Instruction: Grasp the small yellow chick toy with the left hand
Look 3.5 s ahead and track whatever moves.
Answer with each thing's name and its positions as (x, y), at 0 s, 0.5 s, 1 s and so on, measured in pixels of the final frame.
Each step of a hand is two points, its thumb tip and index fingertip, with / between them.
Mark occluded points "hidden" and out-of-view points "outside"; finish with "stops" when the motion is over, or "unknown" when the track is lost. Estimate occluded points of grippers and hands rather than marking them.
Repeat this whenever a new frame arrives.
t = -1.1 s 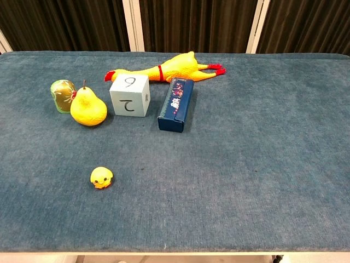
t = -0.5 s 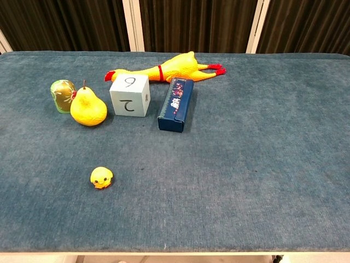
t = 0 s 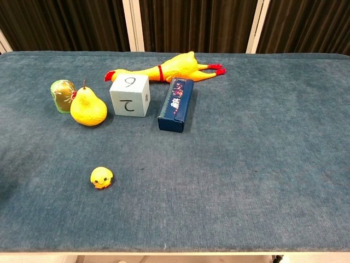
small yellow chick toy: (102, 178) (102, 178) (102, 178) (102, 178) (101, 178) (99, 178) (95, 174) (86, 163)
left robot hand: outside (36, 178)/(74, 122) (71, 182)/(102, 143) (77, 186)/(102, 156) (87, 193)/(109, 167) (92, 191)/(109, 172) (94, 184)/(105, 170) (85, 173)/(96, 159)

